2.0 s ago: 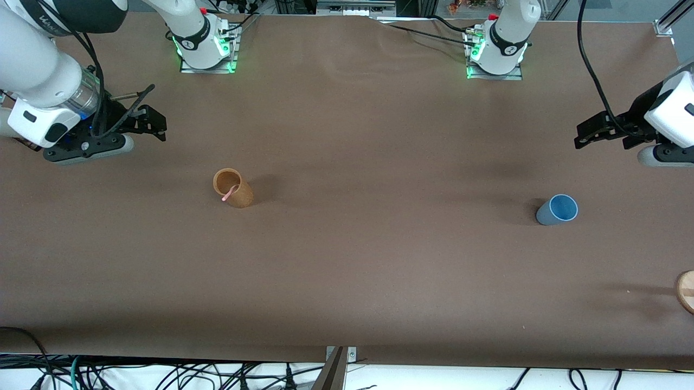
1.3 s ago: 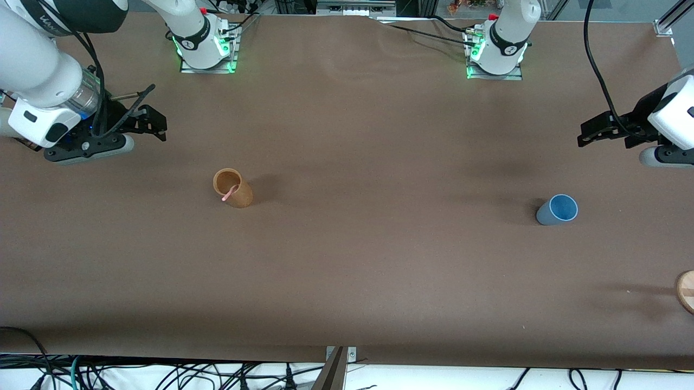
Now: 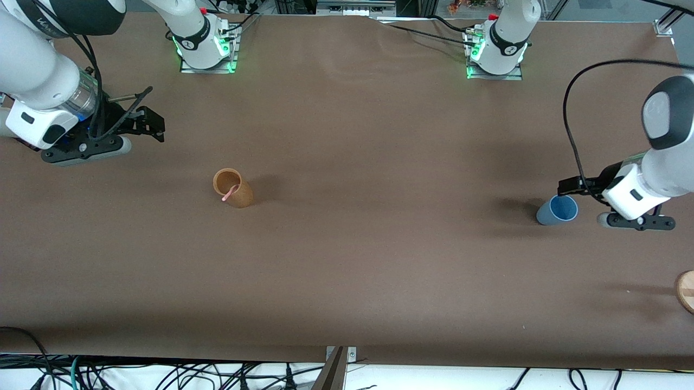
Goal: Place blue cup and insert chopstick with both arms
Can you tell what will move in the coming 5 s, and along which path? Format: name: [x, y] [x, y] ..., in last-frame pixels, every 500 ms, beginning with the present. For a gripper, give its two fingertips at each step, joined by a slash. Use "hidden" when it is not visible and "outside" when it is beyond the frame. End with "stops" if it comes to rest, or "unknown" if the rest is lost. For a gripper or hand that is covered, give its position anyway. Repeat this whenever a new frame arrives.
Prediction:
blue cup: [557, 210] [557, 210] [557, 210] [557, 210] [557, 210] [557, 210] [558, 212] hidden [400, 195] [375, 195] [370, 195]
pink chopstick: [229, 194] [229, 194] [229, 194] [229, 194] hidden hidden hidden hidden hidden hidden [219, 159]
robot's left gripper: [560, 192]/[596, 194] [546, 205]/[580, 208] [533, 204]/[565, 207] [532, 205]/[563, 207] [530, 209]/[556, 210] [546, 212]/[549, 212] [546, 213]/[548, 213] [442, 198]/[443, 198] [373, 187]/[375, 188] [357, 195]/[358, 195] [355, 198]/[361, 199]
robot's right gripper: [119, 147]/[161, 139] [119, 148]/[161, 140] [123, 151]/[165, 142] [167, 182]/[202, 173] [217, 207]/[249, 194] [218, 210]/[250, 197] [221, 205]/[240, 197] [225, 202]/[234, 199] [227, 204]/[230, 203] [213, 191]/[216, 189] [209, 170]/[213, 169]

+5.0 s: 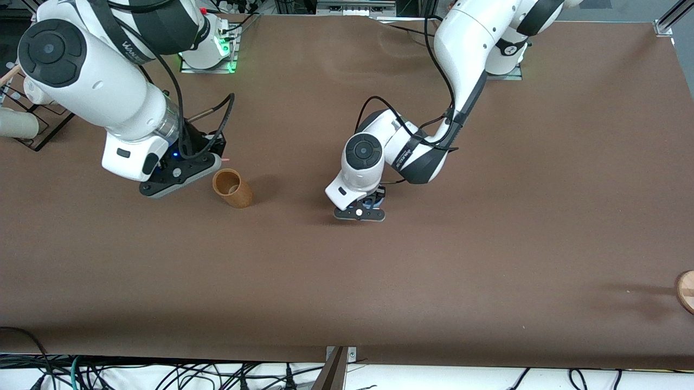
pink chopstick: [219, 159] hidden hidden hidden [368, 195] [368, 197] [368, 201] stops
robot's left gripper: [354, 199]/[362, 199] [342, 194]/[373, 196] [416, 195]/[455, 197] [568, 183]/[613, 187] [594, 151]/[639, 154] [592, 152]/[635, 154] stops
robot's right gripper: [212, 170]/[215, 168] [246, 173]/[250, 172] [278, 181]/[282, 180] [344, 180]/[347, 179] [362, 177]/[365, 177] [362, 186]/[365, 185] [362, 191]/[369, 189] [317, 191]/[350, 187] [215, 196]/[254, 189] [159, 145]/[198, 139] [121, 130]/[164, 122]

